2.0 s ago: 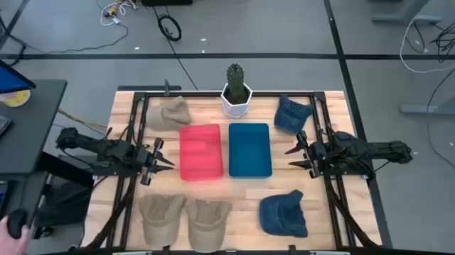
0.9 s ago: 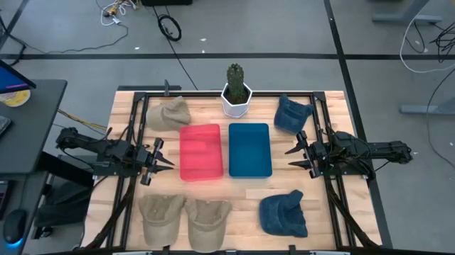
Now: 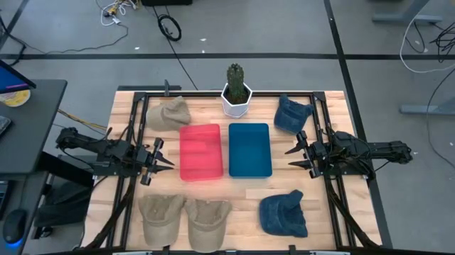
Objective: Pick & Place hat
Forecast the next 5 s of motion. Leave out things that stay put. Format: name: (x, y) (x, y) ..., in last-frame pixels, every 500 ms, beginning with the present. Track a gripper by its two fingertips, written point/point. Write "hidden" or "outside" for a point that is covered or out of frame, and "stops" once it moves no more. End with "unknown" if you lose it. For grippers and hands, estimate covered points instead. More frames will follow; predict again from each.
robot's right gripper: (289, 163)/(286, 154) (289, 163)/(286, 154) (289, 163)/(286, 154) (289, 163)/(286, 154) (289, 163)/(286, 154) (289, 163)/(286, 154) (289, 163)/(286, 154) (299, 157)/(296, 146) (339, 145)/(338, 133) (422, 135)/(425, 121) outside

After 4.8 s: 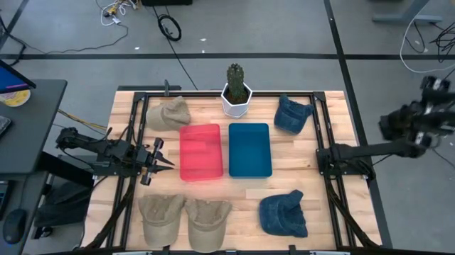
robot's right gripper: (454, 111)/outside outside (361, 46)/(357, 32) (321, 111)/(315, 99) (297, 129)/(295, 120) (291, 175)/(291, 168) (284, 196)/(290, 193) (292, 204)/(300, 202) (294, 208)/(304, 205) (285, 218)/(294, 213) (274, 221)/(282, 215)

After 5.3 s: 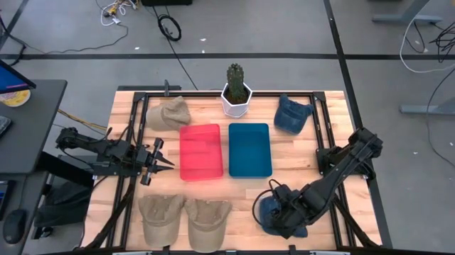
blue denim cap: (283, 215) (283, 215) (283, 215) (279, 207) (269, 186) (258, 165) (251, 153) stops
robot's right gripper: (276, 219)/(285, 214) (279, 216)/(287, 213) (277, 218)/(285, 214) (279, 219)/(279, 219) (269, 198)/(269, 198) (266, 165)/(266, 165) (256, 151)/(256, 151) (255, 157)/(255, 157) (253, 158)/(253, 158) (257, 160)/(255, 156) (257, 156)/(255, 145)

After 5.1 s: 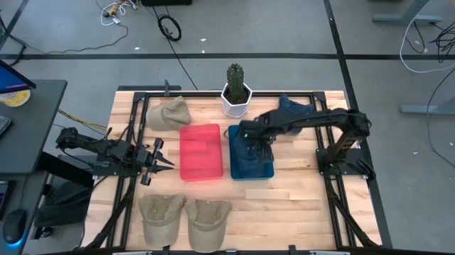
blue denim cap: (292, 115) (292, 115) (292, 115) (293, 115) (294, 117) (290, 121) (275, 127) (260, 138) (251, 146) (250, 148) (250, 149)
robot's right gripper: (260, 150)/(259, 139) (273, 121)/(277, 112) (285, 110)/(291, 102) (291, 118)/(297, 110) (293, 118)/(293, 117) (291, 120)/(291, 120) (279, 128)/(279, 128) (258, 142)/(258, 142) (251, 147)/(251, 147) (249, 151)/(249, 151) (248, 149)/(249, 145)

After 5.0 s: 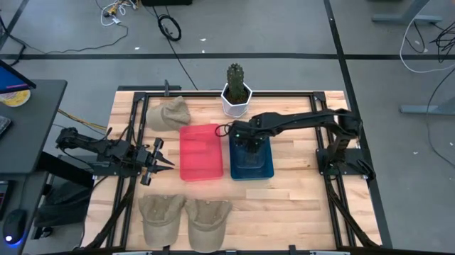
robot's left gripper: (174, 165)/(173, 168) (174, 165)/(173, 168) (174, 165)/(173, 168) (174, 165)/(173, 168) (174, 165)/(173, 168) (174, 165)/(173, 168) (174, 165)/(173, 168) (174, 165)/(173, 168) (174, 165)/(173, 168) (168, 162)/(167, 166) (163, 163)/(163, 164)
robot's right gripper: (248, 149)/(249, 145) (237, 146)/(239, 140) (230, 150)/(230, 143) (248, 148)/(248, 140) (276, 147)/(275, 138) (294, 149)/(293, 140) (294, 152)/(293, 143) (286, 156)/(285, 148) (285, 152)/(284, 144) stops

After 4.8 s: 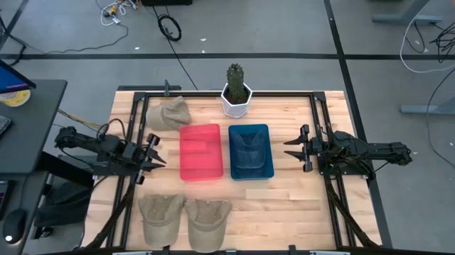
khaki cap: (161, 220) (161, 220) (161, 220) (161, 220) (161, 220) (161, 220) (161, 220) (162, 223) (159, 213) (174, 187) (187, 169)
robot's left gripper: (165, 163)/(164, 166) (167, 167)/(167, 167) (165, 180)/(165, 180) (152, 206)/(152, 206) (154, 214)/(154, 218) (160, 211)/(159, 227) (160, 215)/(159, 228) (158, 224)/(157, 231) (153, 225)/(153, 225) (166, 194)/(166, 194) (191, 165)/(191, 165)

